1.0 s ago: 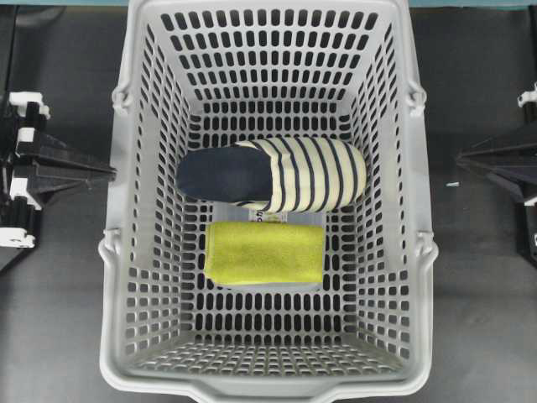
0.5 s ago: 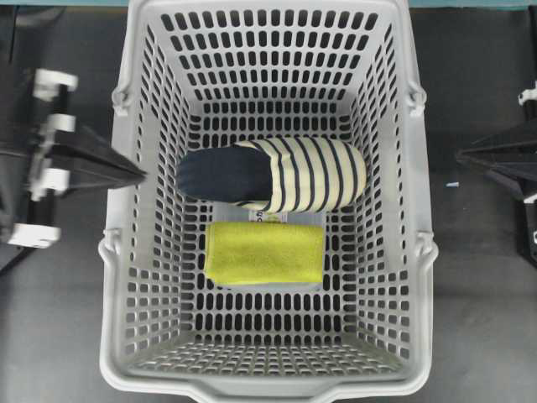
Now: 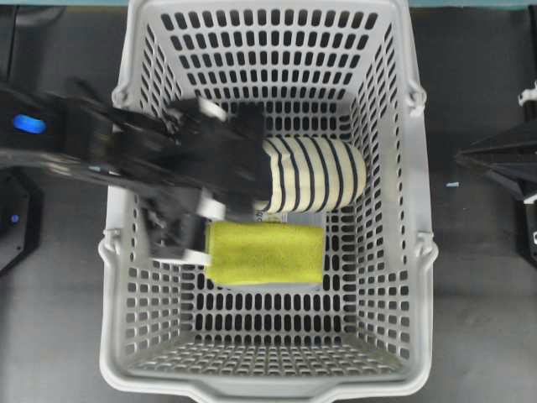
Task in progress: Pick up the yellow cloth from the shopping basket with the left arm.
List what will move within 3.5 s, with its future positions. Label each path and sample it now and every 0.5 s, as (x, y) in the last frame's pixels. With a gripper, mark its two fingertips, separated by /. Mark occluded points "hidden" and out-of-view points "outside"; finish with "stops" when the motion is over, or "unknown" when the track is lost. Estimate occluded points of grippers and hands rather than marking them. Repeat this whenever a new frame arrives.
yellow cloth: (264, 254) (264, 254) (264, 248) (263, 242) (263, 236) (263, 212) stops
robot's left gripper: (256, 199)/(255, 206) (300, 225)/(292, 270) (289, 228)/(278, 283) (280, 247)/(277, 262) (296, 226)/(293, 243) (299, 198)/(296, 218) stops
robot's right gripper: (473, 181)/(472, 168) (476, 177)/(476, 165) (478, 179)/(477, 167) (483, 179)/(482, 166) stops

